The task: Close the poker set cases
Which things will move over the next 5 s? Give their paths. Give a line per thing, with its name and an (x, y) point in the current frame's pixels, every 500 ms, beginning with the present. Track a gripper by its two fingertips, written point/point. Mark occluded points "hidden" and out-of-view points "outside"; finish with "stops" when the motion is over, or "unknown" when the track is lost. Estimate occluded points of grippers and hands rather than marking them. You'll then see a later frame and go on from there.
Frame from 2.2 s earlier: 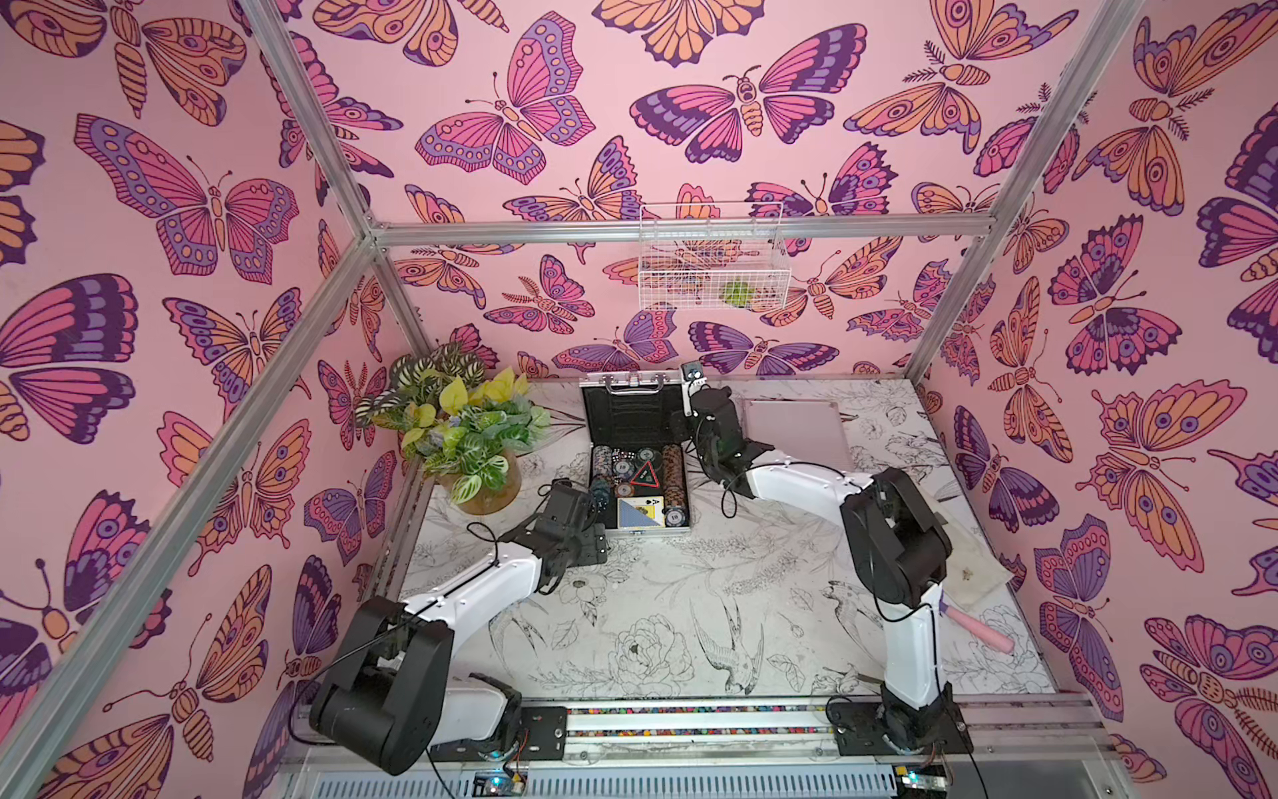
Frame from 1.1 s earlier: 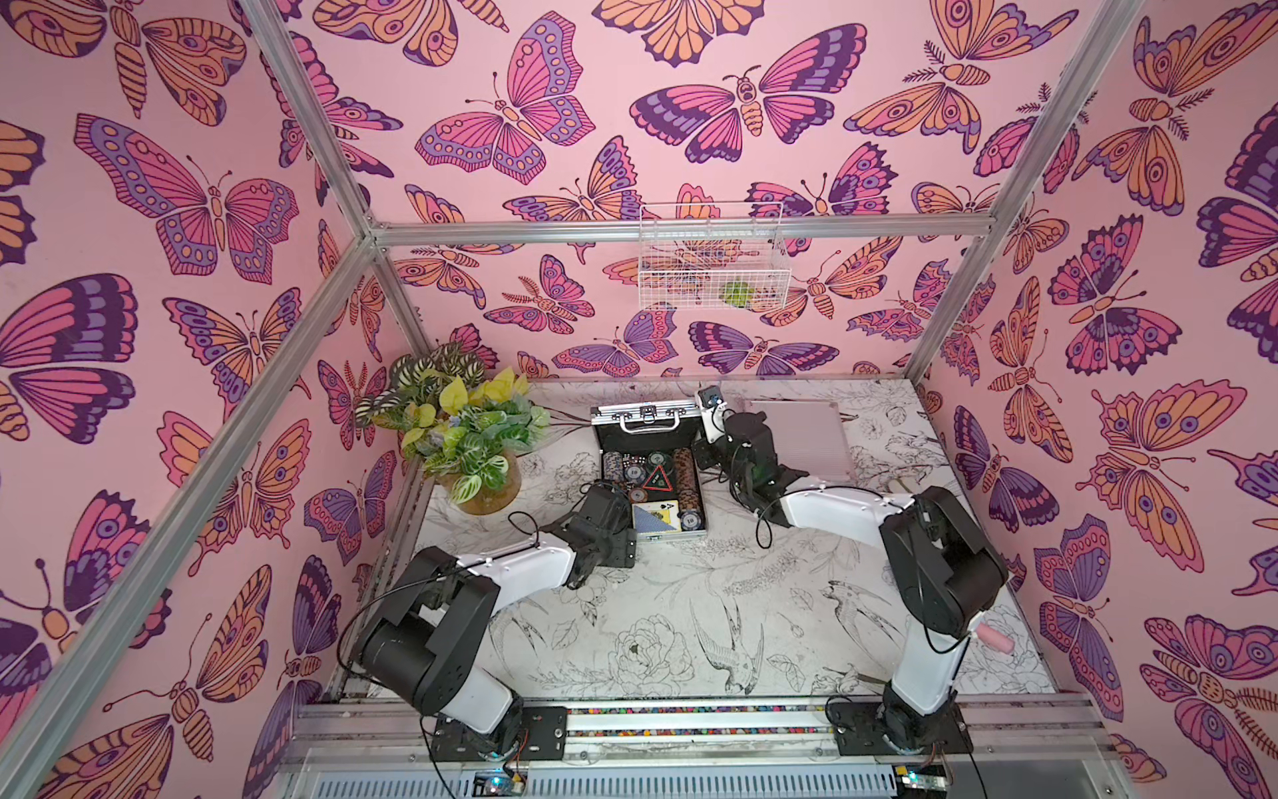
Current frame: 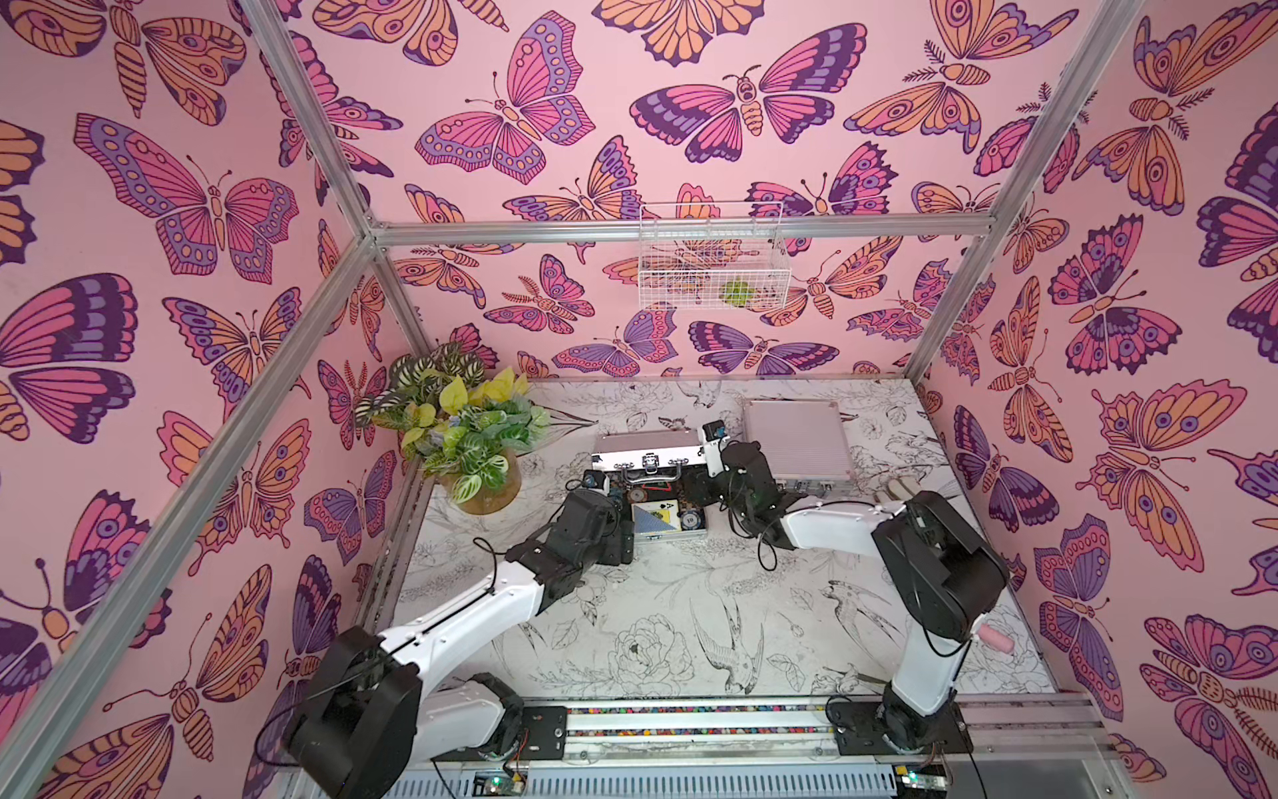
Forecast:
robot's left gripper: (587, 525)/(630, 529) (582, 498)/(629, 504) (597, 477)/(642, 484) (601, 486)/(642, 493) stops
robot's right gripper: (676, 472)/(705, 462) (675, 506)/(703, 494) (678, 527)/(704, 513) (684, 539)/(711, 524) (689, 545)/(716, 529) (670, 556)/(687, 546) (673, 538)/(682, 535) (674, 536)/(679, 535) (673, 536)/(677, 535) (671, 542)/(675, 540) (671, 548)/(677, 545)

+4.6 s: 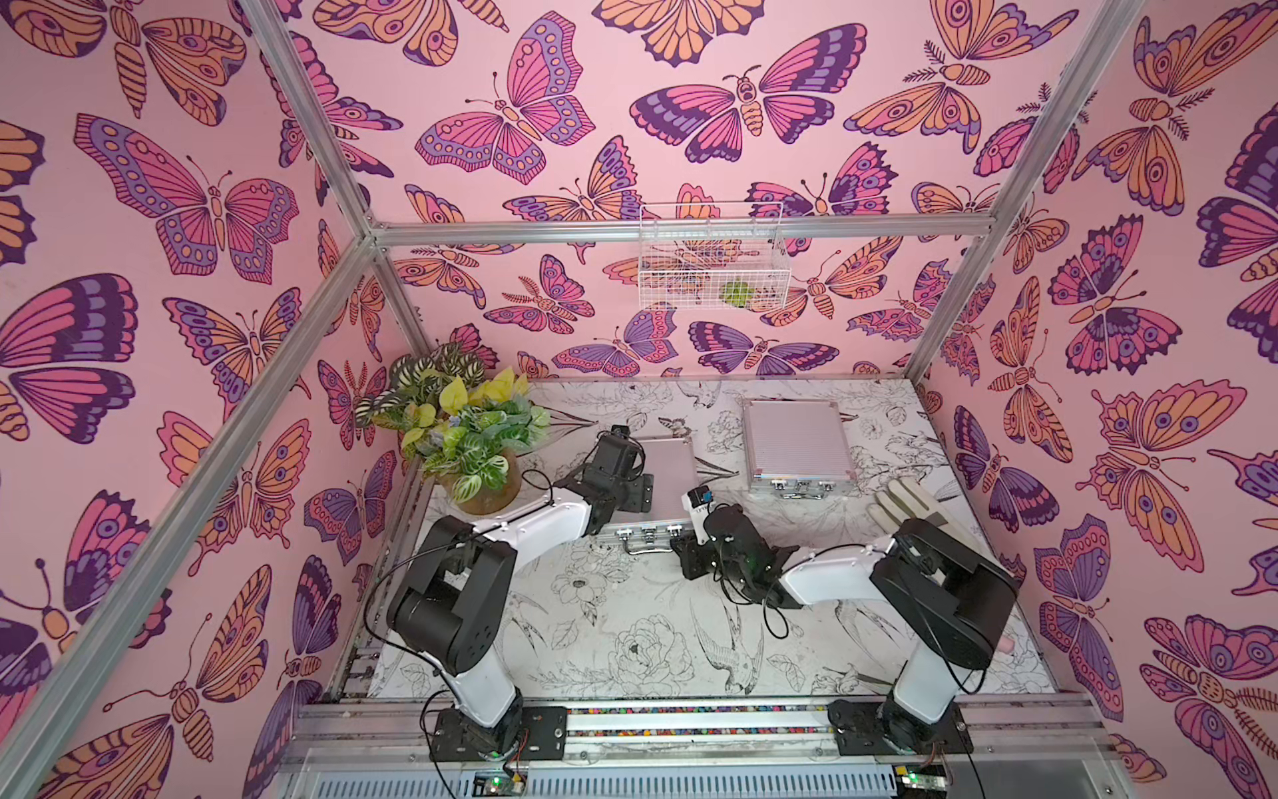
robot's right gripper: (670, 544)/(675, 542) (672, 553)/(682, 548) (674, 537)/(694, 524) (670, 524)/(691, 511) (662, 528)/(686, 506) (662, 546)/(676, 511) (651, 547)/(660, 511) (642, 542)/(651, 506) (641, 539)/(649, 507) (646, 538)/(649, 509) (656, 529)/(656, 512)

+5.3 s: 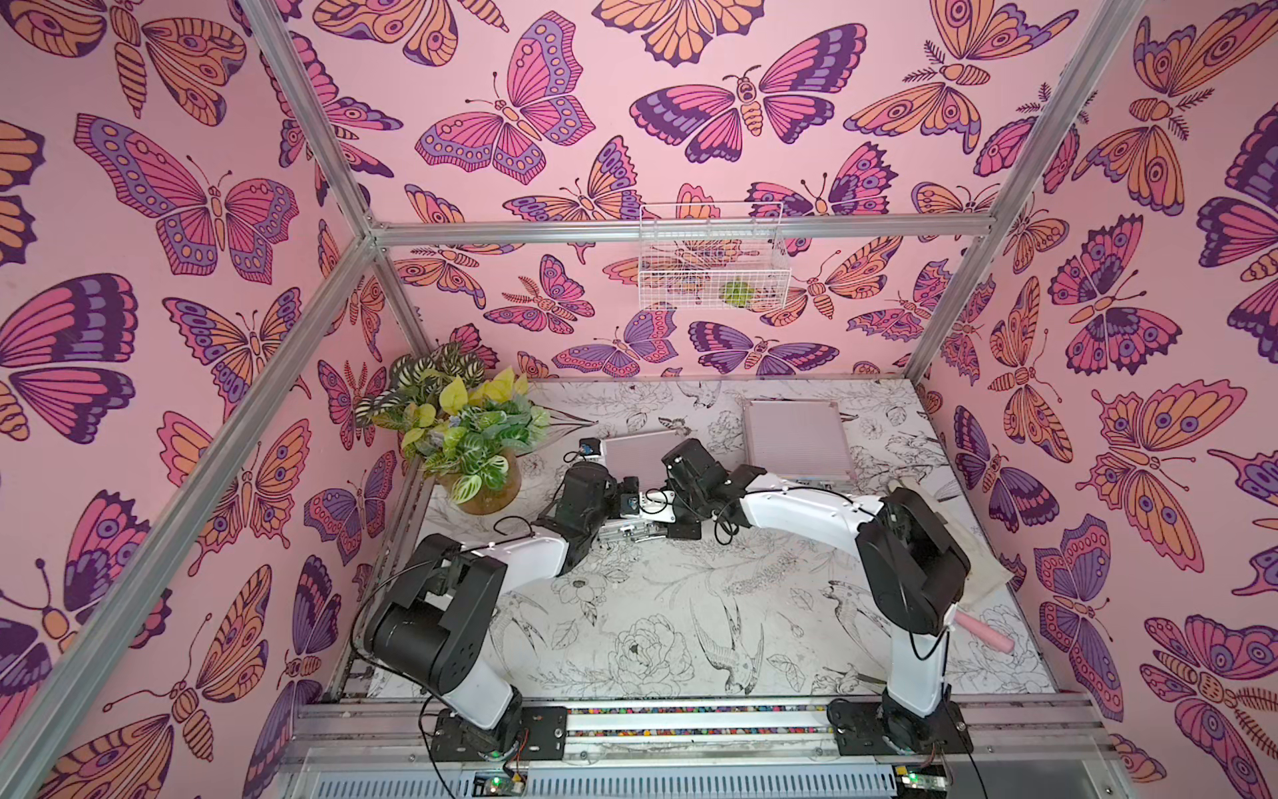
robot's left gripper: (598, 485)/(636, 482) (598, 484)/(636, 482) (598, 484)/(637, 482) (594, 487)/(639, 490) (571, 500)/(621, 504) (544, 507)/(597, 510) (524, 507)/(578, 509) (512, 497)/(566, 496) (489, 502)/(542, 496) (500, 489)/(547, 487) (498, 489)/(545, 487)
robot's right gripper: (657, 524)/(657, 514) (656, 520)/(657, 510) (670, 517)/(675, 493) (685, 503)/(710, 464) (760, 494)/(804, 475) (823, 483)/(872, 484) stops

